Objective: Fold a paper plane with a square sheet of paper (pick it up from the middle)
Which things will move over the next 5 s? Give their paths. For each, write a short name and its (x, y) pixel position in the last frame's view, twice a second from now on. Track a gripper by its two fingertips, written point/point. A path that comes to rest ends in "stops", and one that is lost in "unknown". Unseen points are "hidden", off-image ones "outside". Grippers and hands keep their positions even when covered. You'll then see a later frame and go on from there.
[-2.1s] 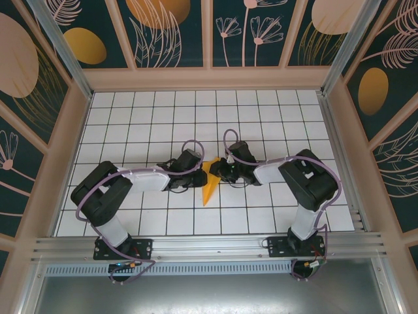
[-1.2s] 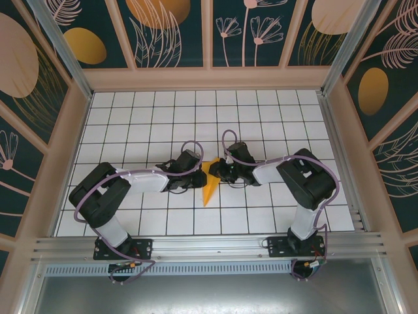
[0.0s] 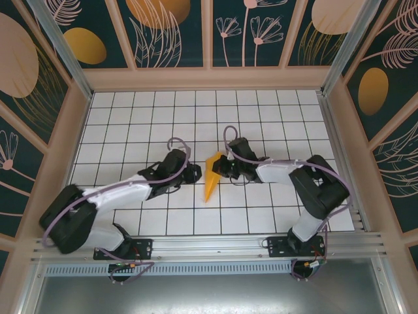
orange folded paper: (213, 173) (239, 162) (211, 174) (197, 175) (197, 175) (200, 175) (203, 177) stops
robot's left gripper: (194, 172)/(199, 171) (163, 167)/(170, 164) (144, 169)/(151, 165) (150, 173)/(157, 169) (159, 177)/(169, 173) (168, 180)/(179, 177) (170, 185)/(181, 182) (168, 178)/(181, 175) (163, 179)/(178, 175) (168, 181)/(182, 175) (178, 177)/(192, 171)
robot's right gripper: (213, 169)/(213, 169) (239, 143)/(240, 143) (205, 168)/(210, 166) (197, 150)/(210, 152) (196, 164)/(199, 165) (206, 170)/(209, 172) (214, 164)/(219, 166) (227, 166)/(234, 169) (217, 174)/(222, 175) (201, 178)/(203, 178) (210, 180)/(212, 180)

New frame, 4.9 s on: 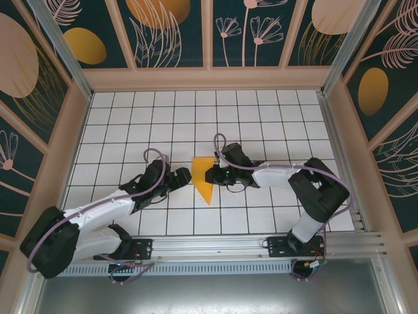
robot's left gripper: (174, 180)/(188, 174) (183, 175)/(197, 169) (196, 172)/(206, 167) (202, 166)/(205, 165) (200, 166)/(201, 166) (193, 168)/(194, 167) (191, 168)/(193, 166) (189, 169)/(197, 164) (188, 173)/(197, 167) (191, 172)/(198, 167) (196, 172)/(201, 168)
robot's right gripper: (205, 179)/(208, 179) (213, 185)/(215, 185) (213, 185)/(216, 185) (213, 185)/(216, 185) (215, 181)/(218, 182) (208, 177)/(212, 178) (207, 184)/(210, 185) (210, 185)/(213, 186) stops

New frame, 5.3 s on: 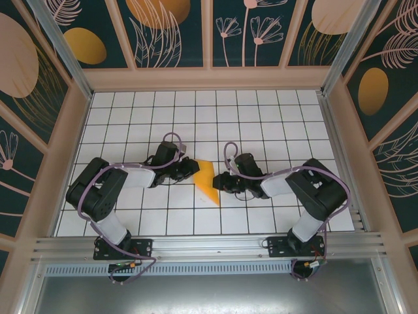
robot's left gripper: (198, 170)/(200, 169) (199, 167)/(200, 166) (199, 167)/(200, 166) (199, 166)/(200, 166) (199, 166)/(200, 166) (199, 166)/(200, 166) (199, 167)/(200, 166) (199, 168)/(200, 167) (199, 168)/(200, 167) (199, 168)/(200, 167) (190, 165)/(197, 160)
robot's right gripper: (212, 184)/(215, 185) (209, 180)/(217, 178) (206, 194)/(214, 187) (211, 196)/(218, 189) (206, 193)/(214, 186) (208, 191)/(214, 185) (209, 190)/(213, 186) (210, 189)/(213, 186) stops

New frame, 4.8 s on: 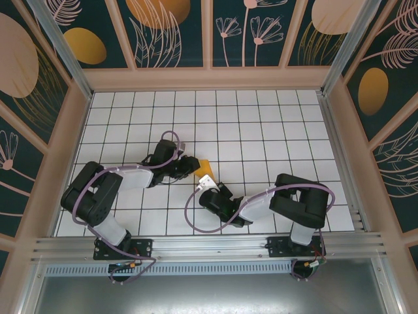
orange folded paper: (206, 176) (202, 177) (201, 179) (201, 180) stops
robot's left gripper: (197, 168)/(200, 166) (176, 161)/(185, 155) (173, 164)/(183, 158) (173, 169)/(182, 163) (180, 171)/(189, 163) (185, 173)/(193, 164) (179, 175)/(188, 162) (181, 179)/(188, 168) (185, 177)/(189, 171) stops
robot's right gripper: (211, 185)/(211, 185) (209, 184)/(210, 184) (207, 189)/(207, 189) (207, 190)/(207, 189) (207, 189)/(207, 189) (203, 190)/(204, 190) stops

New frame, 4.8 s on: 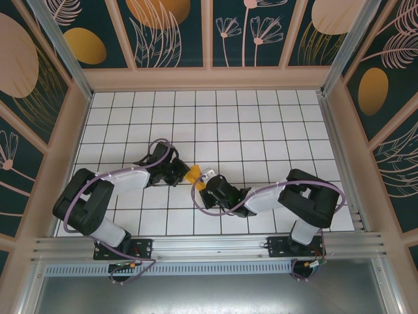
robot's left gripper: (188, 173)/(189, 172) (177, 171)/(184, 162) (175, 166)/(182, 160) (184, 168)/(187, 164) (194, 172)/(198, 168) (195, 173)/(199, 170) (195, 172)/(199, 169) (195, 172)/(199, 169) (192, 166)/(196, 162) (195, 173)/(199, 169) (195, 175)/(200, 172)

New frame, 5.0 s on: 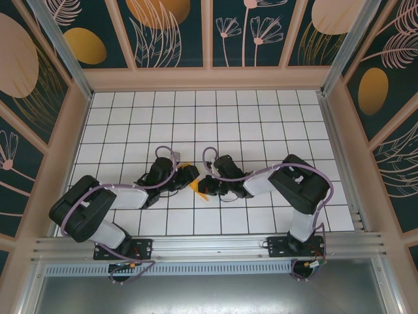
robot's right gripper: (198, 189)/(198, 189) (198, 189)/(198, 189) (197, 189)/(198, 189) (201, 191)/(202, 191) (203, 193)/(203, 193) (204, 194)/(205, 194) (206, 196)/(207, 196) (207, 197)/(209, 197) (209, 199)/(210, 199) (204, 190)/(204, 190) (204, 200)/(204, 200)

